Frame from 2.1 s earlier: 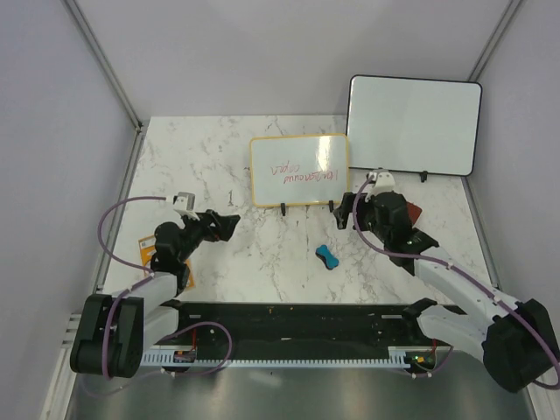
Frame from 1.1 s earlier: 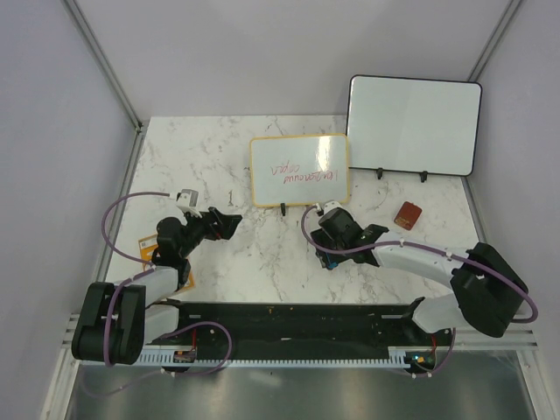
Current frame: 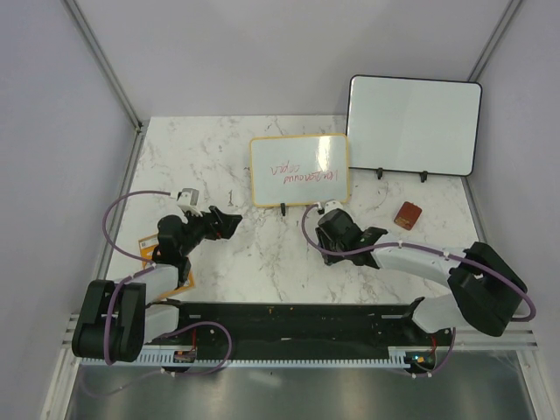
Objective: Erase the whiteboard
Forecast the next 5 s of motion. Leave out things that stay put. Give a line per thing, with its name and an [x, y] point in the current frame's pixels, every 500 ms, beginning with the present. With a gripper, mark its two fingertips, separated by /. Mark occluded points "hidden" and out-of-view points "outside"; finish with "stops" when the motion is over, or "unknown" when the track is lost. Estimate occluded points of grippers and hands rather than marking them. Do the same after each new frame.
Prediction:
blue bone-shaped eraser: hidden hidden hidden hidden [323, 206] [315, 190] [313, 180] hidden hidden hidden hidden
robot's left gripper: [220, 213]/[240, 215] [220, 213]/[240, 215] [220, 213]/[240, 215] [222, 207]/[239, 206] [241, 166]/[249, 164] [259, 155]/[263, 155] [263, 153]/[263, 153] stops
robot's right gripper: [323, 255]/[331, 252] [323, 259]/[335, 254] [325, 257]/[332, 255] [327, 245]/[333, 243] [321, 209]/[327, 208] [312, 195]/[319, 194] [311, 182]/[317, 181] [296, 176]/[302, 174] [267, 172]/[273, 170] [273, 169]/[279, 168] [302, 159]/[308, 159]

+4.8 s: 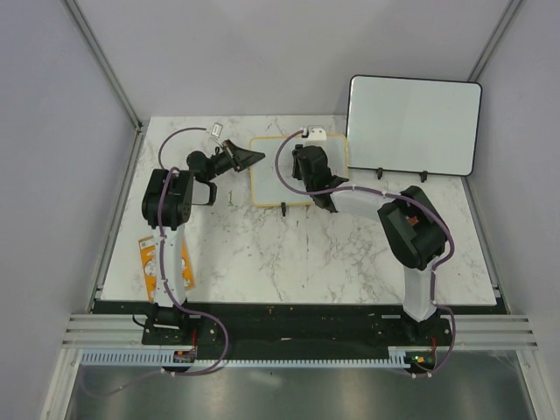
robot's right gripper: [298, 160]/[305, 160] [295, 160]/[301, 159] [267, 166]/[273, 164] [265, 165]/[271, 164] [267, 165]/[273, 164] [288, 171]/[294, 171] [302, 172]/[308, 173] [308, 169]/[314, 170] [292, 161]/[298, 161] [271, 157]/[277, 157] [265, 160]/[271, 160]

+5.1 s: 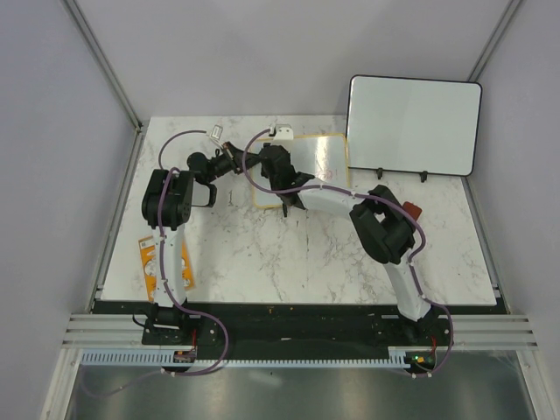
blue bone-shaped eraser: hidden hidden [319, 169] [342, 168] hidden hidden hidden hidden hidden [285, 176] [296, 166]
robot's right gripper: [268, 160]/[274, 160] [287, 171]/[293, 172] [313, 172]/[319, 174] [342, 171]/[347, 173] [350, 171]/[355, 173] [340, 170]/[346, 171] [302, 156]/[307, 156] [262, 161]/[268, 160] [268, 162]/[274, 161] [281, 181]/[287, 181] [296, 169]/[302, 169]

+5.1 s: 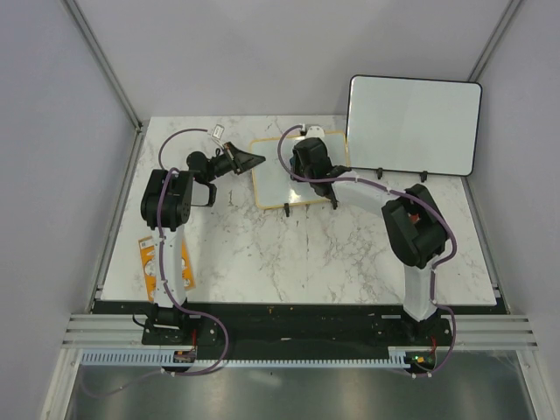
blue bone-shaped eraser: [298, 164] hidden [298, 157] hidden hidden hidden hidden hidden hidden hidden [329, 131]
robot's right gripper: [295, 169]/[301, 169] [276, 167]/[282, 166] [294, 161]/[299, 161] [285, 162]/[291, 161] [267, 169]/[273, 167] [271, 165]/[276, 164] [282, 139]/[288, 139] [311, 124]/[316, 124] [319, 124]/[325, 125] [329, 129]/[335, 130] [325, 138]/[331, 138]

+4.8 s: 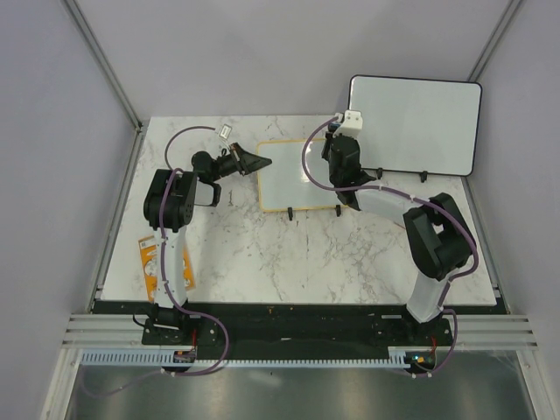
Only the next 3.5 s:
blue bone-shaped eraser: [335, 129] [318, 133] [314, 136] [334, 147] [336, 153] [333, 200] [326, 243] [326, 247]
robot's left gripper: [271, 162]/[271, 162] [270, 162]/[270, 162] [271, 162]/[271, 162] [270, 165]/[271, 165] [265, 177]/[270, 177] [238, 179]/[248, 176] [224, 168]/[240, 169] [223, 191]/[246, 193]
robot's right gripper: [330, 135]/[336, 136] [317, 136]/[322, 137] [311, 139]/[316, 139] [331, 152]/[337, 153] [333, 159]/[339, 159] [328, 202]/[334, 201] [323, 236]/[350, 232] [346, 212]/[377, 211]

